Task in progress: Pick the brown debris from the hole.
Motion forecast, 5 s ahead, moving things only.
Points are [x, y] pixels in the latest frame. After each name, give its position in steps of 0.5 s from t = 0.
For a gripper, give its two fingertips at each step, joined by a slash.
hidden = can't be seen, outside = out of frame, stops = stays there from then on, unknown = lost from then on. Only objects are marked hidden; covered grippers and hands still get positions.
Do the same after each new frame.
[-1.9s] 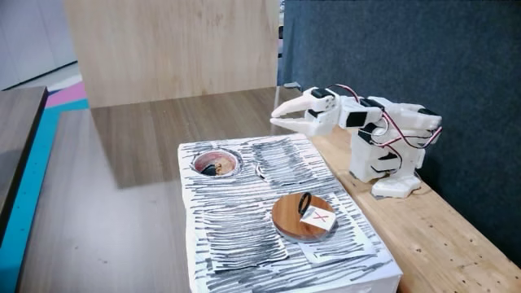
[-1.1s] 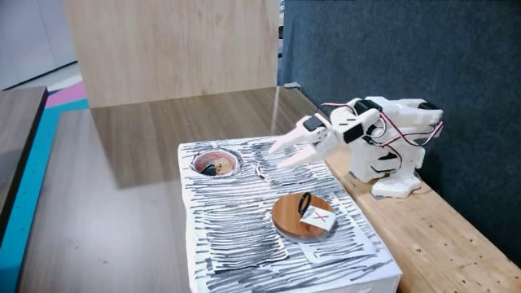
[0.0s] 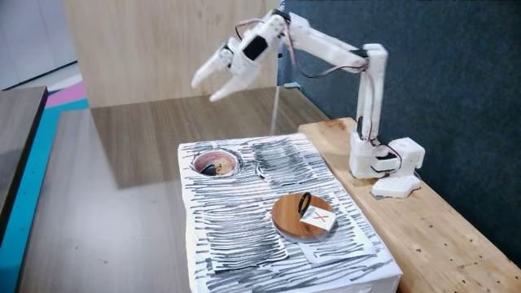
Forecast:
gripper: [205, 101]/[195, 92] [219, 113]/[209, 108] [224, 138]/[213, 135] [215, 144]/[205, 140] [216, 153]/[206, 150] [221, 161]/[211, 158] [225, 168]/[215, 166] [225, 168]/[215, 167] [228, 174]/[218, 172] stops

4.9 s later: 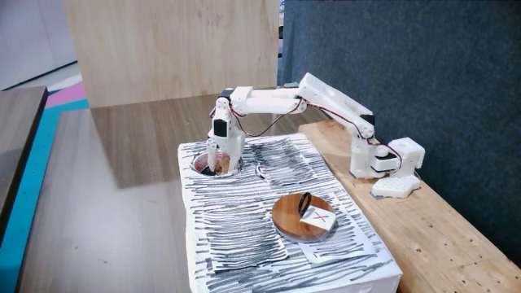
gripper: [228, 175]/[218, 174] [231, 180]/[221, 179] [231, 180]/[222, 179] [231, 180]/[231, 180] [228, 177]/[228, 177] [214, 146]/[214, 146] [215, 141]/[215, 141] [215, 141]/[215, 141] [215, 142]/[210, 140] [226, 165]/[218, 164] [227, 166]/[219, 165]

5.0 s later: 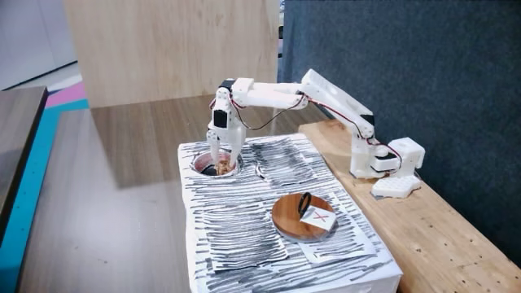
gripper: [227, 166]/[219, 165] [226, 167]/[211, 164] [228, 169]/[209, 166] [234, 175]/[216, 173] [238, 180]/[221, 178] [238, 180]/[227, 179] [238, 180]/[232, 180] [239, 180]/[238, 180] [235, 175]/[235, 175] [224, 149]/[224, 149] [221, 144]/[221, 144]

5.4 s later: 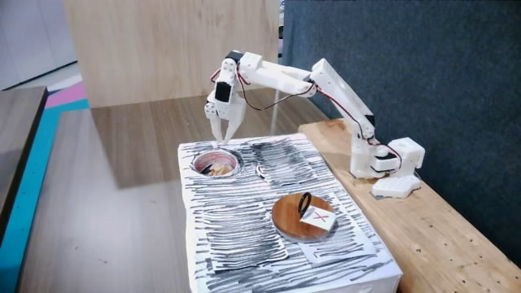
crumpled brown paper debris: [219, 171] [219, 171] [219, 171] [219, 171] [219, 171] [218, 171] [218, 171] [222, 169] [224, 166] [222, 152] [219, 133]
gripper: [221, 144]/[220, 144] [223, 150]/[206, 147] [233, 171]/[216, 170] [228, 168]/[210, 166] [222, 163]/[204, 160] [229, 176]/[212, 174] [232, 183]/[216, 182] [232, 182]/[232, 182] [231, 180]/[231, 180] [214, 143]/[214, 143] [219, 134]/[219, 134]

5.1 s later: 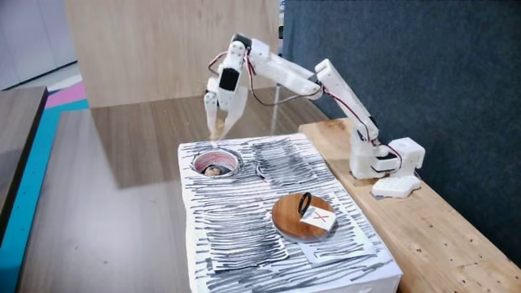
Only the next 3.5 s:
crumpled brown paper debris: [218, 129] [219, 147] [218, 147] [212, 167] [203, 196] stops
gripper: [216, 139]/[216, 139] [216, 158]/[216, 158] [216, 158]/[216, 158] [216, 159]/[206, 158] [216, 159]/[198, 158] stops

